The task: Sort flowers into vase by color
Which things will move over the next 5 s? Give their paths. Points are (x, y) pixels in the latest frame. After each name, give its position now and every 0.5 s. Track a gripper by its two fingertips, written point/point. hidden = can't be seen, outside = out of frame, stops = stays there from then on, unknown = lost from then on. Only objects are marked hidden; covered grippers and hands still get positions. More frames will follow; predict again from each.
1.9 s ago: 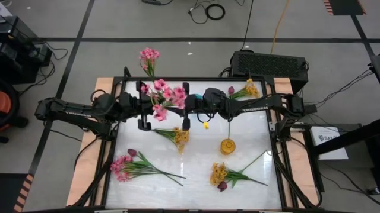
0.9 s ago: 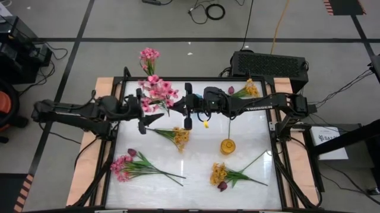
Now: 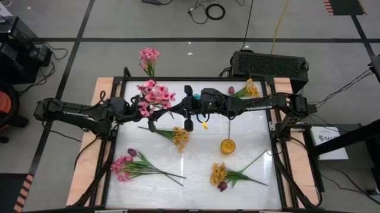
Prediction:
pink flower bunch: (157, 99) (145, 95) (137, 83) (144, 69) (153, 63) (157, 63) (161, 64) (166, 72) (169, 76) stops
robot's left gripper: (169, 101)/(171, 108) (162, 100)/(162, 101) (152, 87)/(153, 88) (156, 78)/(156, 78) (162, 73)/(163, 74) (164, 74)/(165, 74) (166, 74)/(166, 74) (167, 76)/(170, 79) (161, 83)/(166, 91) (153, 88)/(158, 96) (150, 108)/(153, 118)
robot's right gripper: (169, 109)/(169, 109) (174, 111)/(174, 105) (189, 112)/(190, 105) (193, 115)/(194, 108) (204, 114)/(204, 107) (204, 119)/(204, 111) stops

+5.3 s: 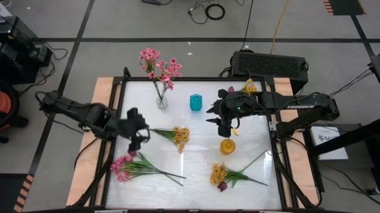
pink flower bunch: (136, 169) (136, 169) (136, 169) (136, 169) (136, 169) (136, 169) (135, 171) (138, 161) (144, 149) (147, 146) (148, 146)
robot's left gripper: (149, 127)/(150, 138) (156, 154)/(155, 165) (166, 164)/(165, 175) (169, 166)/(168, 176) (167, 167)/(166, 174) (164, 167)/(164, 172) (165, 168)/(165, 168) (166, 156)/(166, 156) (173, 140)/(173, 140) (175, 138)/(175, 138) (176, 137)/(176, 137)
robot's right gripper: (207, 120)/(207, 113) (207, 124)/(207, 116) (207, 124)/(207, 117) (207, 124)/(207, 117) (207, 124)/(207, 117) (207, 124)/(206, 117) (206, 124)/(206, 117) (203, 134)/(202, 126) (200, 143)/(198, 132) (196, 140)/(194, 130) (195, 139)/(194, 132)

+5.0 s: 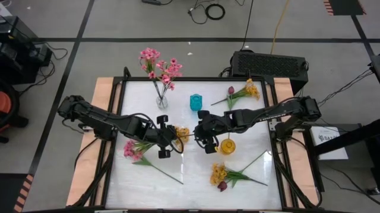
pink flower bunch: (148, 146) (148, 146) (153, 147) (157, 136) (160, 106) (149, 104) (139, 102) (133, 104) (132, 108) (132, 108) (134, 111)
robot's left gripper: (176, 137)/(176, 137) (176, 136)/(176, 137) (174, 127)/(176, 135) (160, 131)/(161, 142) (149, 125)/(153, 136) (145, 116)/(152, 127) (160, 115)/(167, 124) (182, 102)/(186, 115) (182, 104)/(184, 117) (175, 106)/(176, 119) (173, 111)/(173, 114)
robot's right gripper: (195, 139)/(194, 132) (194, 134)/(194, 134) (196, 133)/(196, 133) (207, 124)/(207, 124) (225, 111)/(225, 111) (224, 108)/(224, 108) (203, 109)/(203, 109) (202, 113)/(202, 113) stops

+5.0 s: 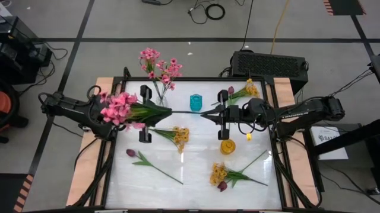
pink flower bunch: (134, 111) (129, 103) (127, 99) (129, 97) (129, 94) (133, 92) (138, 92) (141, 92) (142, 92) (144, 92) (146, 96)
robot's left gripper: (173, 111)/(173, 114) (167, 108)/(167, 109) (150, 97)/(151, 97) (143, 94)/(143, 95) (146, 93)/(146, 93) (149, 91)/(150, 91) (150, 91)/(151, 91) (152, 91)/(153, 92) (150, 90)/(154, 94) (147, 89)/(154, 94) (144, 90)/(154, 99)
robot's right gripper: (201, 113)/(201, 113) (201, 113)/(202, 107) (207, 108)/(209, 100) stops

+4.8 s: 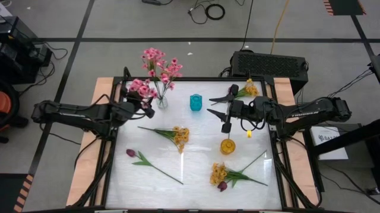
pink flower bunch: (145, 93) (148, 99) stops
robot's left gripper: (145, 87)/(155, 95) (139, 95)/(148, 105) (139, 106)/(145, 117) (145, 116)/(147, 128) (152, 127)/(153, 140) (155, 132)/(157, 144) (161, 136)/(163, 149) (170, 142)/(172, 155) stops
robot's right gripper: (207, 109)/(209, 100) (207, 109)/(209, 101) (209, 109)/(211, 101) (219, 108)/(221, 100) (220, 109)/(222, 102) (218, 107)/(220, 100) (219, 109)/(221, 102) (223, 108)/(225, 101) (226, 96)/(230, 92) (225, 105)/(232, 101) (228, 102)/(236, 99)

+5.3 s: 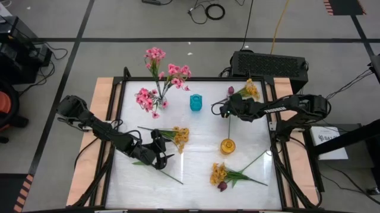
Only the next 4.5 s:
dark purple tulip: (231, 105) (231, 105) (231, 105) (232, 105) (229, 98) (226, 82) (225, 89) (212, 99) (208, 102) (206, 104)
robot's left gripper: (172, 141)/(174, 155) (172, 141)/(174, 155) (172, 141)/(174, 155) (172, 141)/(174, 155) (173, 142)/(175, 155) (185, 141)/(185, 156) (196, 120)/(199, 136) (202, 122)/(204, 137) (205, 124)/(206, 138) (207, 127)/(208, 131)
robot's right gripper: (229, 104)/(236, 102) (229, 105)/(235, 104) (227, 109)/(233, 107) (229, 107)/(230, 107) (228, 101)/(228, 101) (227, 86)/(227, 86) (222, 97)/(222, 96) (209, 106)/(209, 106) (205, 108)/(205, 108) (204, 110)/(204, 110)

